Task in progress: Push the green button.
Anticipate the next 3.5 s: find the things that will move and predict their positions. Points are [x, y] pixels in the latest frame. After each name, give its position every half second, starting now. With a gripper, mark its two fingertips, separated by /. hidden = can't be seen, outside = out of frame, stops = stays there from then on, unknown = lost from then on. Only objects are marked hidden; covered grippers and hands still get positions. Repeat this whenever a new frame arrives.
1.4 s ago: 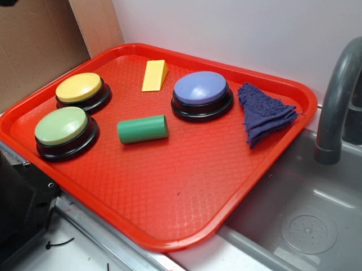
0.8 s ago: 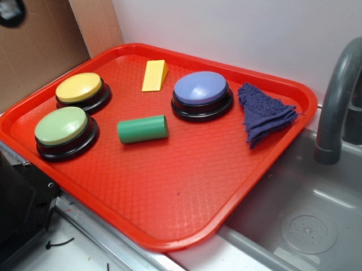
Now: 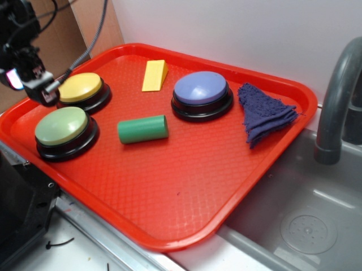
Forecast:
robot's right gripper: [29, 86]/[54, 99] [50, 105]/[74, 120] [56, 111]/[80, 126] [66, 111]/[90, 127] [56, 111]/[81, 126] [40, 103]/[67, 118] [28, 91]/[55, 105] [19, 83]/[48, 96]

